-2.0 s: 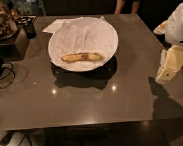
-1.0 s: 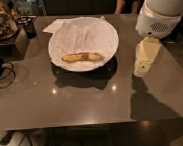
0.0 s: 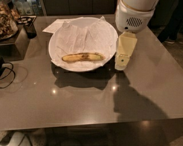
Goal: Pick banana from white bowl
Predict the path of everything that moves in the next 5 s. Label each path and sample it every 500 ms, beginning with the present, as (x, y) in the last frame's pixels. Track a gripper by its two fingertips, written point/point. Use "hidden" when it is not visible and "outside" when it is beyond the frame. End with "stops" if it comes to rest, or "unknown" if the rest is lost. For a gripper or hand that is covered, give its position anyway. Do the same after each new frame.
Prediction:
robot gripper: (120, 69)/(119, 24) (114, 65)/(113, 22) (107, 62)/(107, 22) (100, 59)/(100, 21) (93, 56)/(94, 21) (90, 56)/(91, 22) (86, 55)/(87, 23) (87, 56)/(88, 27) (87, 58)/(87, 30) (86, 60)/(86, 33) (86, 61)/(86, 35)

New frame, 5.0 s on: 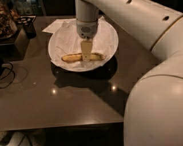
spotted yellow banana: (83, 57) (83, 57) (83, 57) (83, 57) (83, 57) (83, 57) (82, 58) (83, 58) (82, 56) (81, 53) (79, 50)
robot gripper: (86, 61)/(86, 35) (87, 61)/(86, 36) (88, 62)/(88, 37) (89, 62)/(89, 38) (89, 64)/(89, 40) (90, 64)/(89, 45) (91, 63)/(90, 54) (91, 63)/(90, 55) (90, 60)/(90, 52) (89, 57)/(88, 49) (87, 53)/(87, 45)

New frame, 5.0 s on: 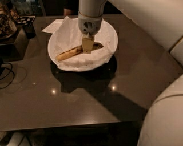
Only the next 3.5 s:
spotted yellow banana: (79, 50) (78, 49) (79, 47) (79, 43) (79, 39) (78, 35) stops
robot gripper: (87, 53)/(87, 45) (86, 52)/(86, 43) (87, 50)/(87, 42) (87, 47)/(88, 38) (88, 43)/(88, 33) (87, 39)/(87, 29) (85, 38)/(85, 29) (87, 40)/(88, 30)

